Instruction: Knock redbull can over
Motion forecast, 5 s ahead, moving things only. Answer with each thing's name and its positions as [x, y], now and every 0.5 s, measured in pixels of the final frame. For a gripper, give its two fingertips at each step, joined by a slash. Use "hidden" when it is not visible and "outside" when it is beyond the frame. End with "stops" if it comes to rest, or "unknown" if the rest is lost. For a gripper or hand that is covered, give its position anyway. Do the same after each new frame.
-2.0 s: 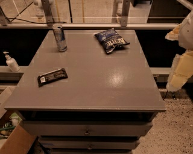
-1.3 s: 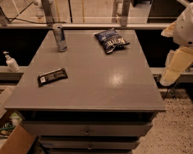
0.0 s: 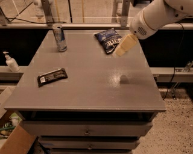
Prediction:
robot gripper with yellow fingers: [115, 56]/[131, 28] [112, 56]/[127, 28] [103, 56]/[117, 28] [89, 54]/[103, 29] [80, 51]/[94, 30] [68, 48]/[82, 29] [52, 42]/[67, 23] [46, 42]/[61, 24] [46, 44]/[61, 27] [47, 43]/[61, 29] [50, 40]/[59, 33]

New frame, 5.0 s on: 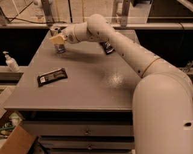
silver and blue Red Bull can: [58, 40] [68, 38] [82, 37] [95, 37] [103, 38] [106, 41] [100, 48] [93, 53] [89, 56] [85, 61] [82, 64]
robot gripper with yellow fingers: [50, 40]/[59, 33] [61, 39]/[70, 31] [75, 38]/[84, 30] [88, 40]/[97, 30] [97, 42]/[104, 30] [100, 47]/[107, 33] [95, 54]/[101, 40] [88, 59]/[93, 45] [84, 63]/[88, 48] [82, 68]/[83, 49] [84, 71]/[82, 45]

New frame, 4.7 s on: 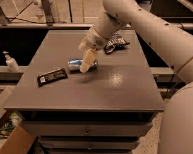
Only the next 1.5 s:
robot gripper with yellow fingers: [83, 71]/[79, 48] [85, 71]/[83, 43] [94, 71]/[97, 41] [108, 69]/[117, 41]

